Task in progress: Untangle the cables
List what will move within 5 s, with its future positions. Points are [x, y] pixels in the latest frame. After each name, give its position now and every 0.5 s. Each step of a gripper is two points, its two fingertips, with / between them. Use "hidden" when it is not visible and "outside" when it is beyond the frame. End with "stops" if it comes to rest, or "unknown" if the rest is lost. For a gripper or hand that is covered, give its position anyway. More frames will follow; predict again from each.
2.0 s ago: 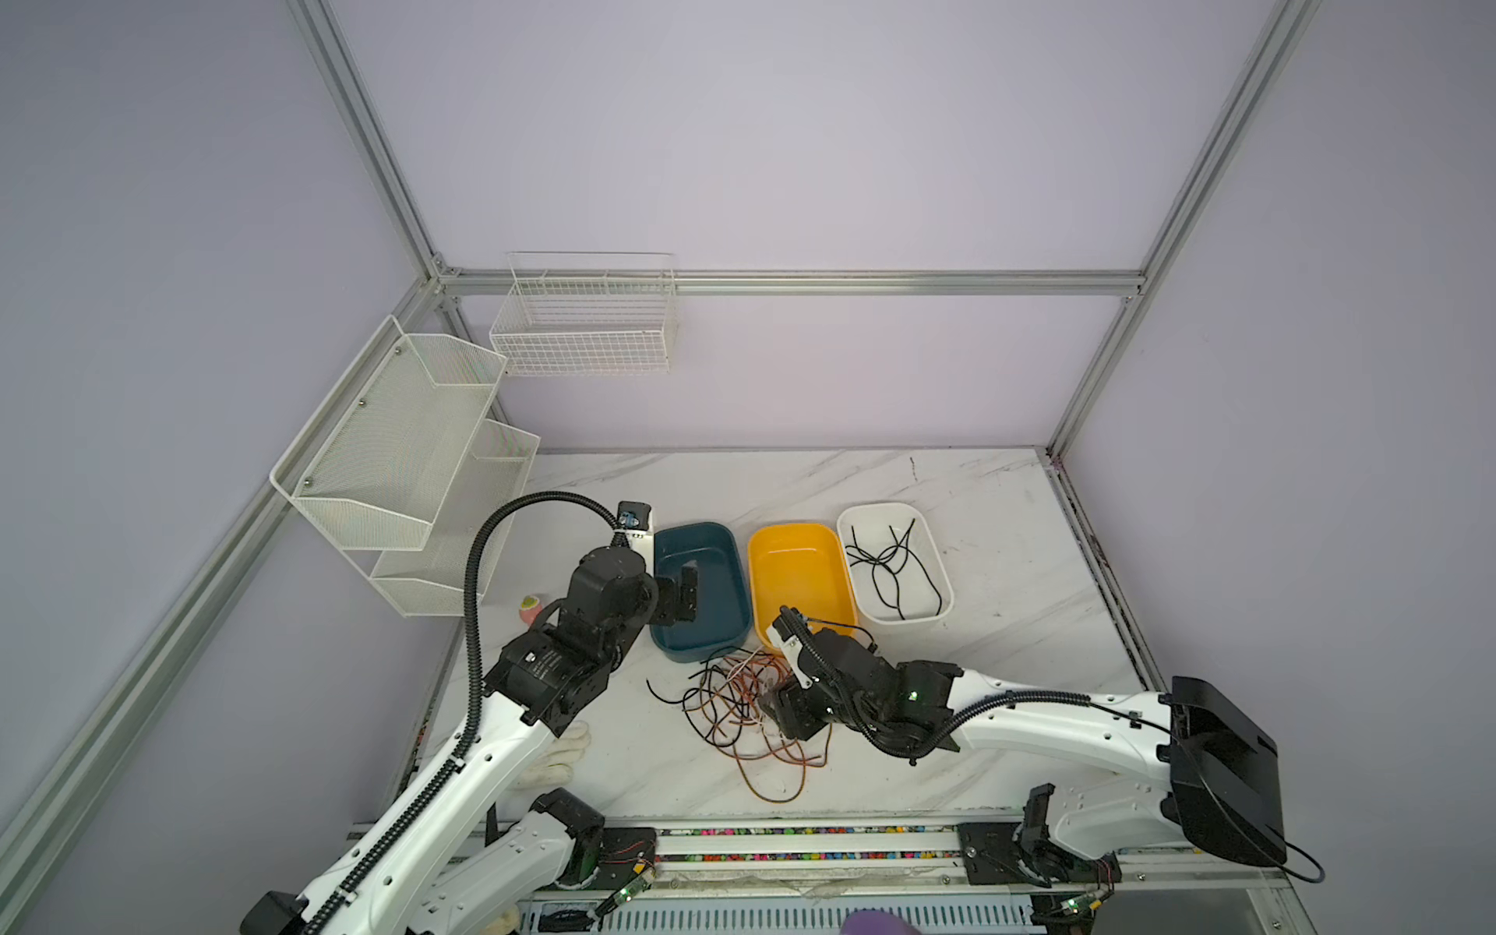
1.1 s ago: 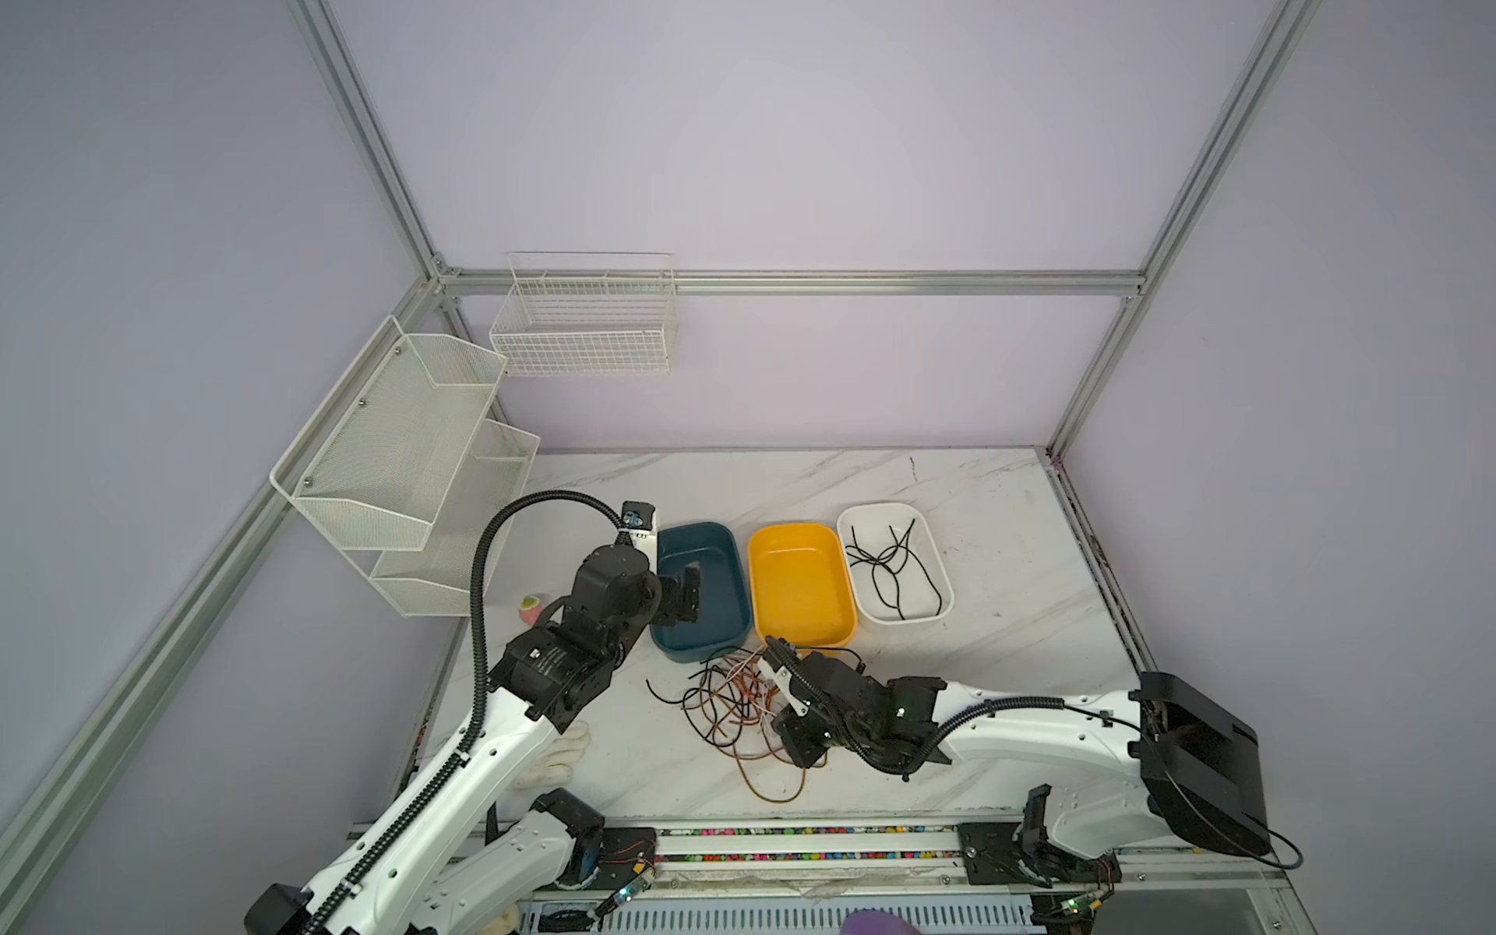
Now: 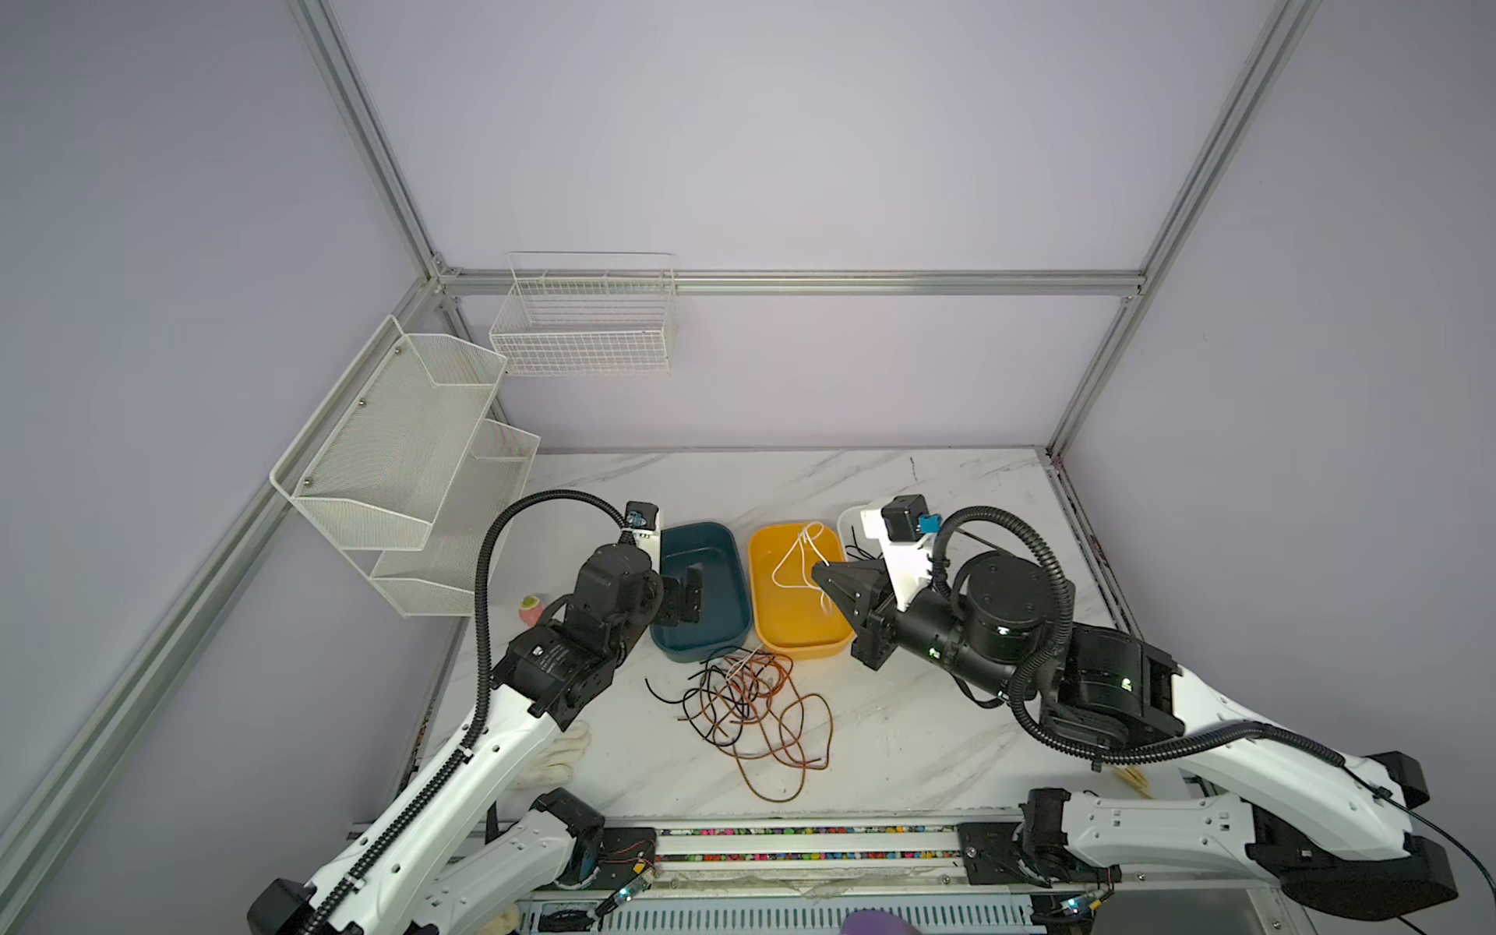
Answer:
thin white cable: [799, 561] [790, 498] [770, 491] [744, 510] [709, 541] [701, 575] [700, 590] [687, 577] stops
robot's left gripper: [632, 558]/[699, 568] [632, 558]/[699, 568] [621, 566]/[689, 574] [596, 593]/[666, 595] stops
robot's right gripper: [813, 573]/[815, 571] [812, 490]/[815, 489] [787, 463]/[790, 461] [750, 484]/[752, 482] [732, 505]/[734, 504] [706, 550]/[708, 548] [702, 575]/[707, 572] [704, 574]/[718, 567] [713, 633]/[732, 626] [738, 657]/[759, 656] [732, 661]/[752, 664]

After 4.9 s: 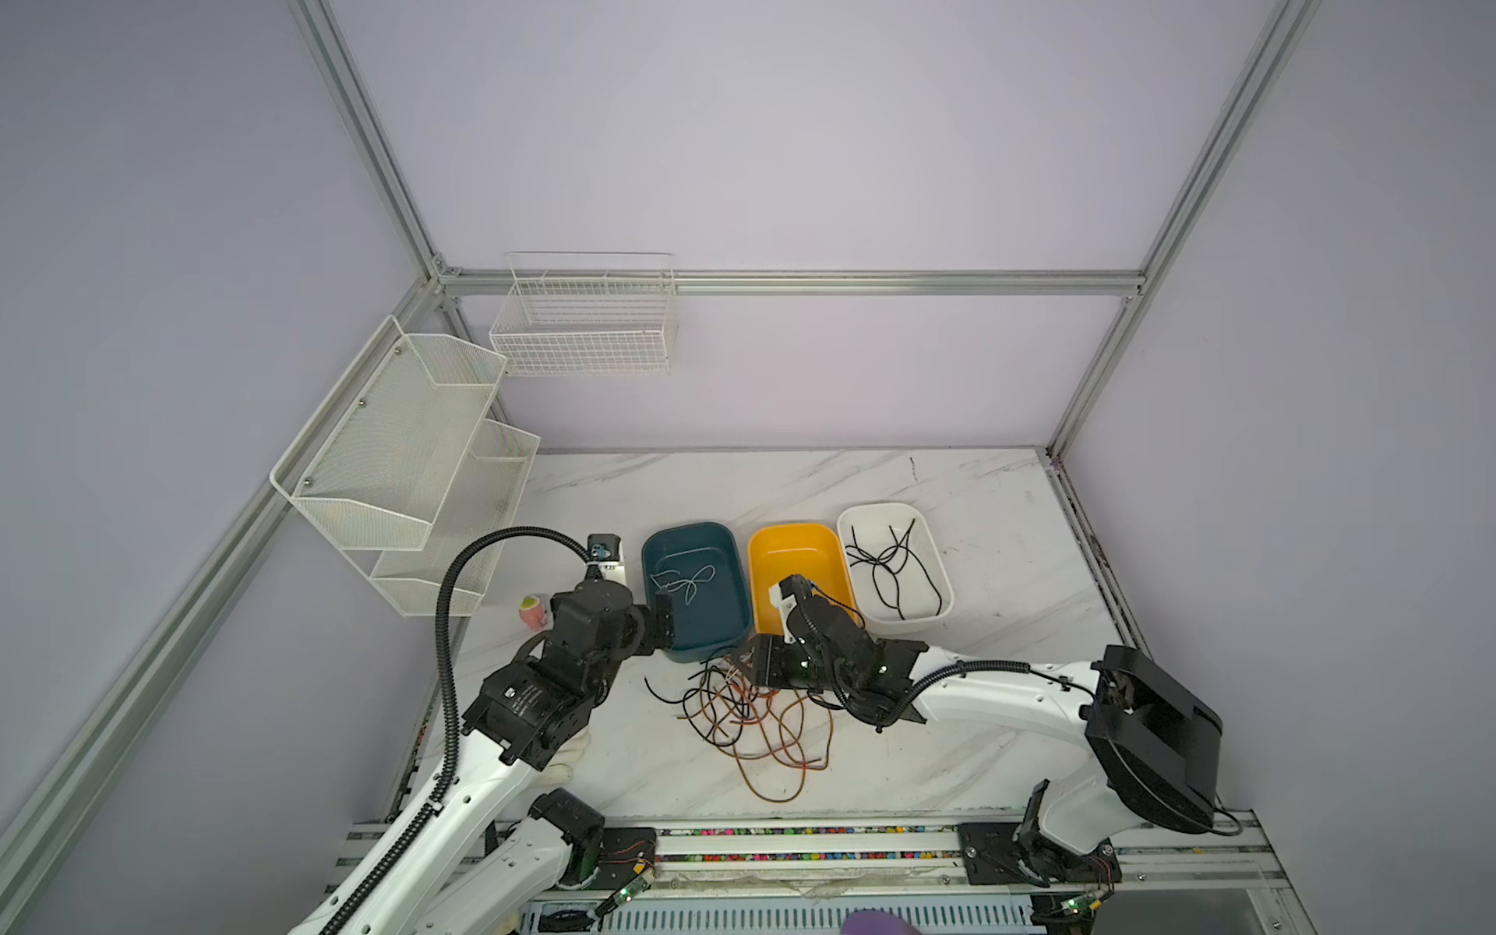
thin white cable: [729, 680] [729, 680] [726, 669] [720, 641] [714, 601] [718, 556] [710, 534] [685, 547] [689, 567] [693, 588] [693, 597]
robot's left gripper: [594, 592]/[664, 593] [594, 592]/[664, 593] [594, 592]/[664, 593] [595, 593]/[665, 593] [595, 593]/[665, 593] [596, 593]/[666, 593] [583, 591]/[655, 589] [562, 594]/[636, 588] stops
robot's right gripper: [732, 658]/[752, 660] [733, 663]/[750, 666] [739, 662]/[741, 662] [732, 640]/[735, 639] [741, 607]/[743, 606] [739, 554]/[742, 552] [707, 520]/[709, 519] [692, 533]/[694, 532] [686, 585]/[688, 584] [696, 588]/[700, 586] [704, 586]/[719, 581]

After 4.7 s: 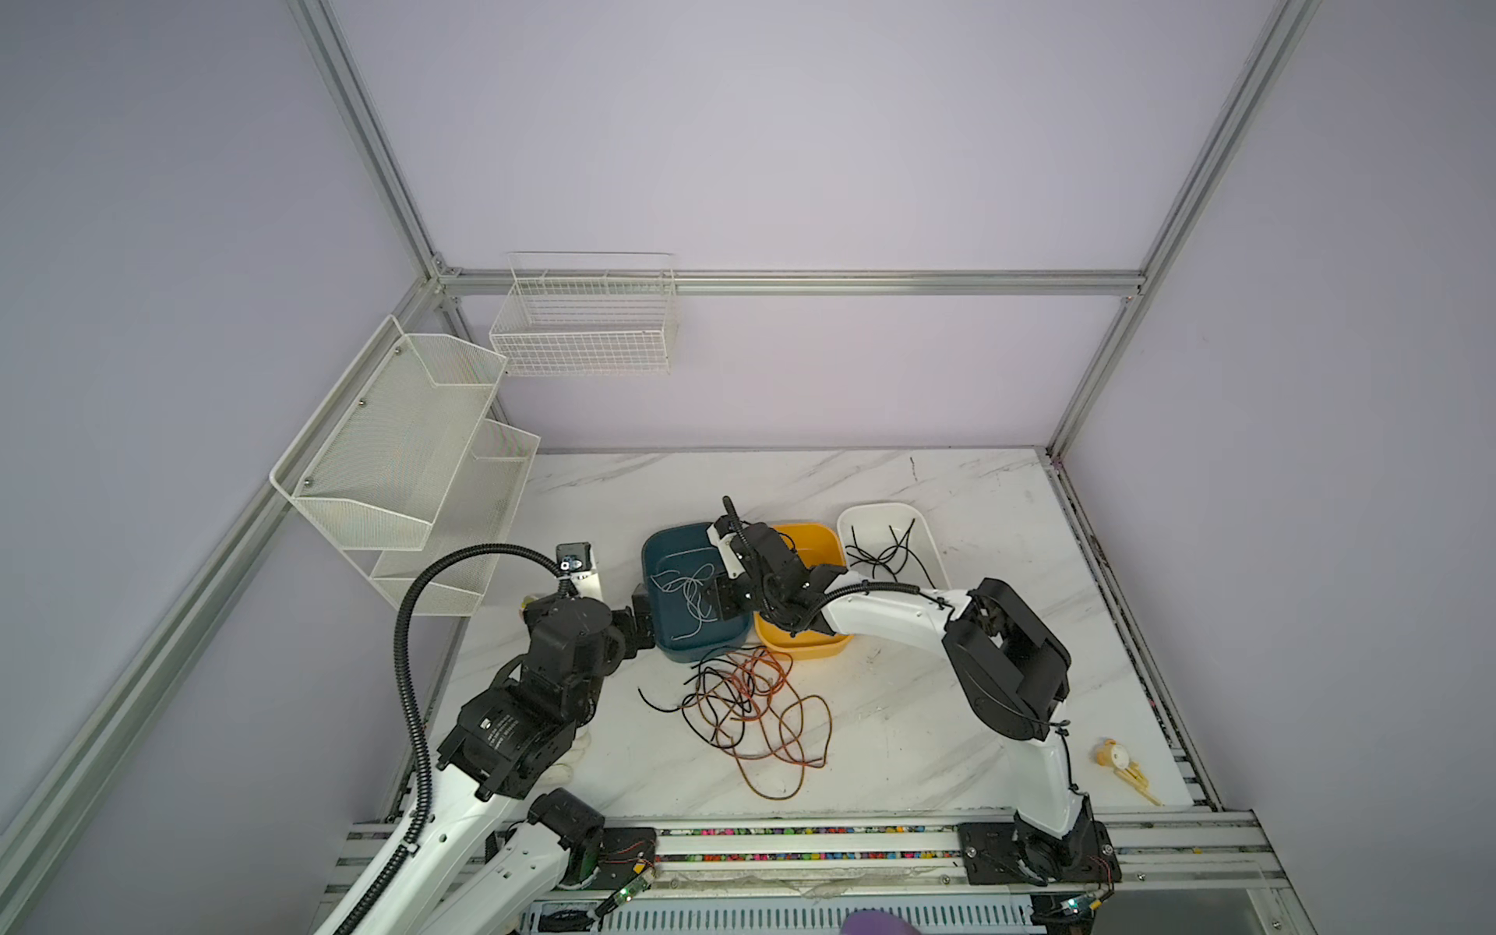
red cable: [750, 692] [750, 692] [750, 692] [750, 692] [750, 692] [750, 691] [750, 690] [748, 680] [742, 669] [739, 652] [751, 622]
red cable: [776, 739] [776, 739] [776, 739] [776, 739] [776, 739] [776, 739] [776, 739] [767, 732] [759, 720] stops
robot's left gripper: [569, 593]/[642, 588] [571, 593]/[644, 588] [577, 593]/[649, 590] [584, 593]/[655, 591] [585, 593]/[657, 591] [586, 593]/[657, 591] [586, 593]/[657, 591] [587, 593]/[658, 592] [594, 594]/[664, 594] [629, 607]/[694, 611] [661, 620]/[719, 621]
robot's right gripper: [699, 593]/[709, 589] [705, 573]/[723, 567] [720, 637]/[744, 623] [743, 700]/[773, 680] [744, 706]/[764, 692] [748, 702]/[755, 697] [748, 687]/[751, 685] [757, 659]/[759, 657] [769, 637]/[771, 634] [767, 616]/[769, 613] [790, 588]/[791, 585]

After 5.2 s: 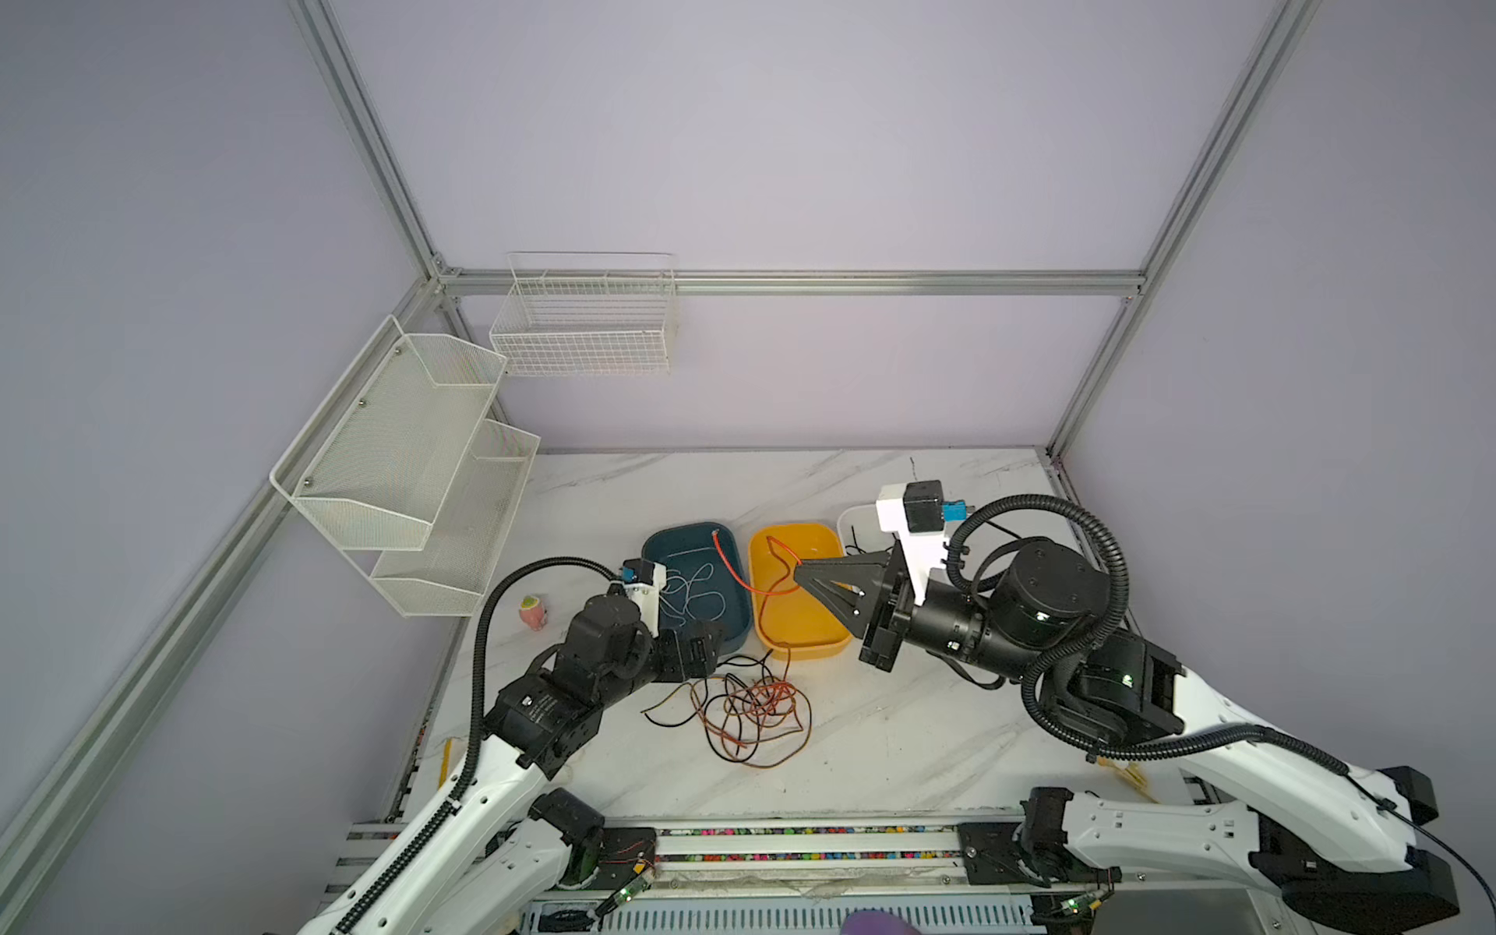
red cable: [757, 608] [790, 552] [795, 518] [799, 511] [801, 503] [803, 521] [805, 550] [807, 575] stops
robot's left gripper: [668, 631]/[723, 628] [671, 631]/[726, 627] [625, 615]/[690, 619] stops
robot's right gripper: [795, 574]/[796, 571] [843, 497]/[845, 494] [825, 454]/[827, 452] [818, 457]/[821, 455] [822, 460]/[825, 459] [817, 482]/[819, 481] [805, 530]/[808, 530] [803, 568]/[805, 568] [799, 589]/[801, 589] [785, 599]/[787, 599] [785, 592]/[796, 590]

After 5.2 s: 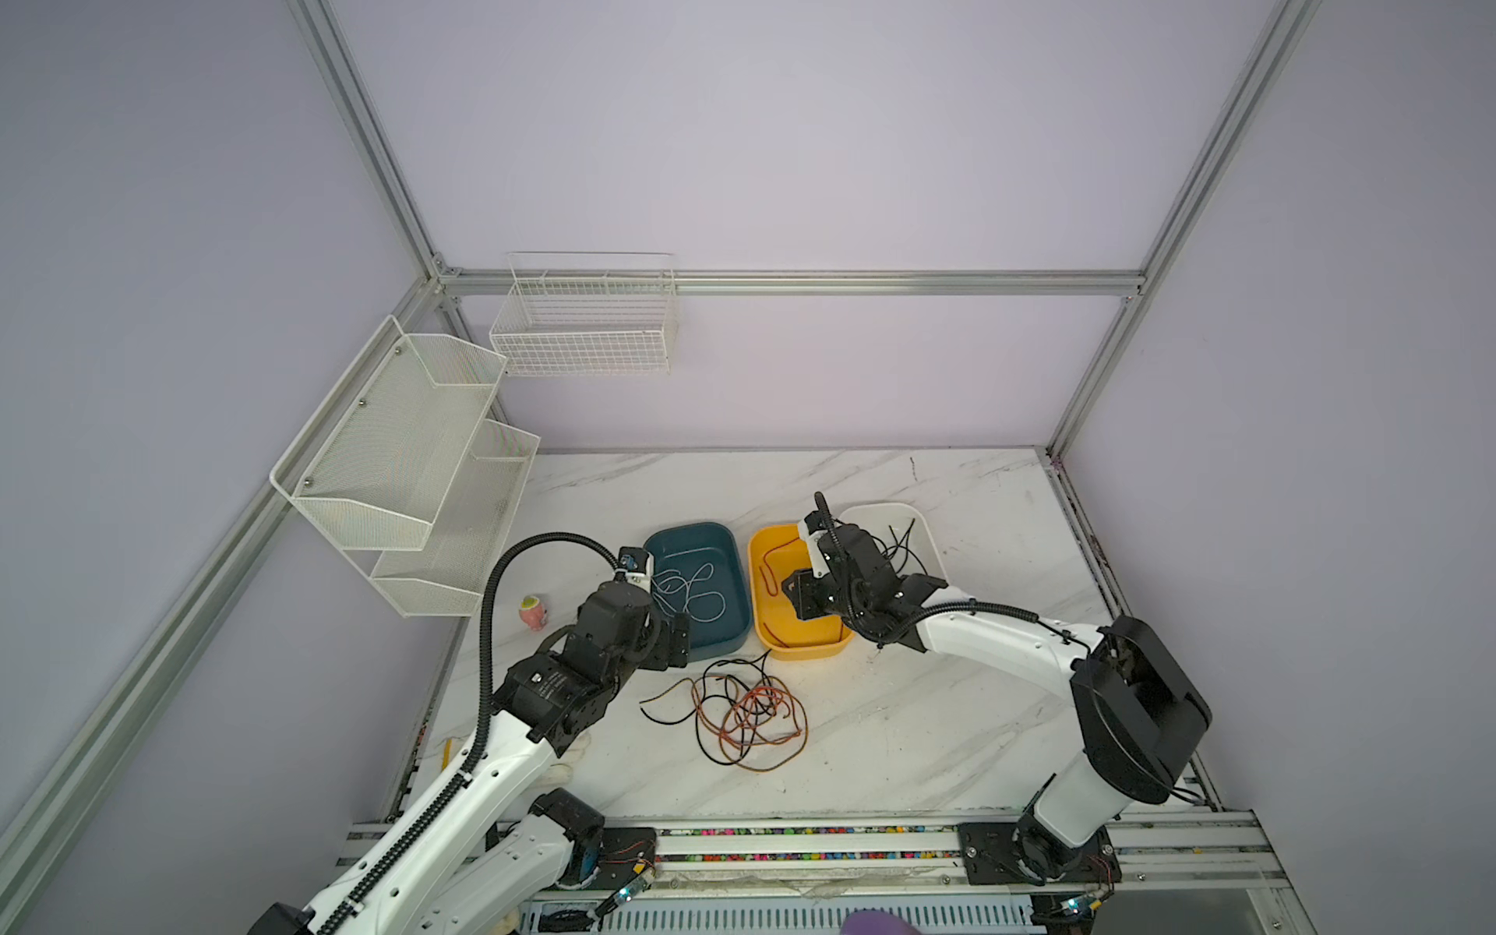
robot's left gripper: [619, 612]/[684, 619] [626, 619]/[690, 625] [652, 667]/[709, 654] [642, 700]/[698, 676] [646, 691]/[691, 674] [664, 686]/[696, 674] [679, 699]/[706, 692] [686, 703]/[707, 698] [698, 707]/[702, 706] [706, 694]/[707, 694] [731, 646]/[733, 646]
robot's right gripper: [782, 586]/[796, 583] [759, 605]/[792, 590] [763, 635]/[798, 613] [771, 642]/[807, 619] [770, 640]/[805, 618] [765, 655]/[799, 631] [759, 712]/[791, 683] [751, 720]/[782, 690] [752, 716]/[785, 687] [756, 705]/[791, 678] [754, 700]/[790, 680]

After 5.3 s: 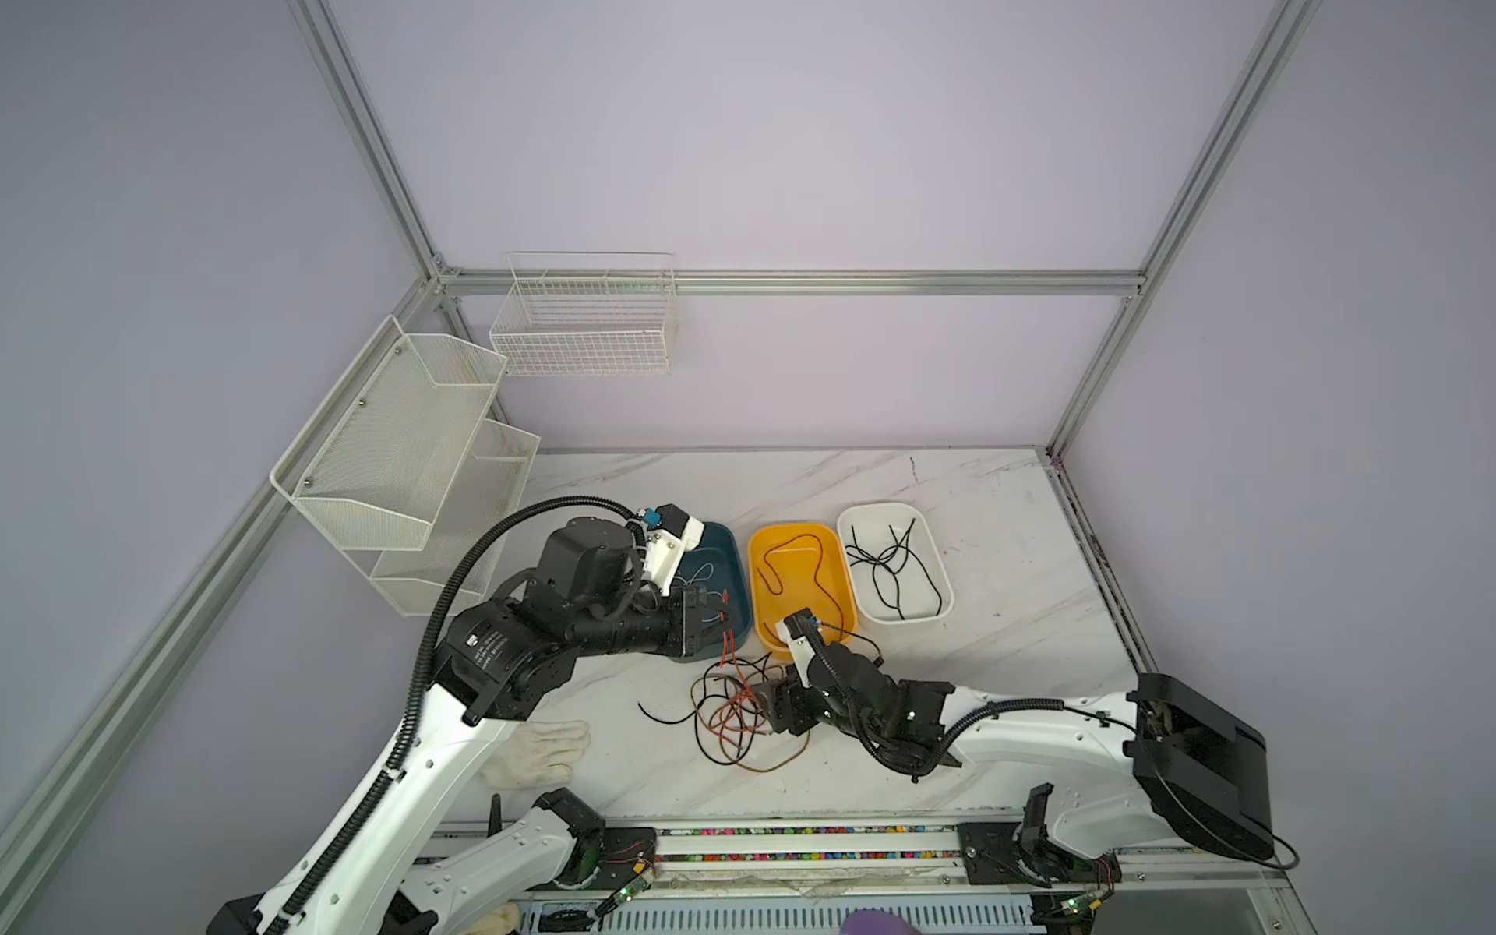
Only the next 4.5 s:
red cable: [741, 687] [746, 647] [750, 612] [754, 584] [758, 571] [771, 558] [795, 562] [805, 575] [806, 583] [805, 593]
robot's left gripper: [735, 617]/[736, 617] [738, 575]/[739, 575] [741, 538]/[742, 539] [743, 486]/[744, 486] [734, 464]/[735, 465] [754, 463]/[755, 464] [789, 452]/[790, 453] [806, 480]/[807, 481] [802, 509]/[803, 509] [797, 526]/[799, 527]
robot's right gripper: [751, 691]/[787, 672] [777, 671]/[812, 656] [781, 678]/[813, 663] [772, 685]/[801, 669] [761, 682]/[783, 669] [798, 650]/[824, 637] [860, 622]/[907, 616] [969, 577]/[1019, 580] [976, 573]/[1039, 575] [989, 579]/[1056, 583]

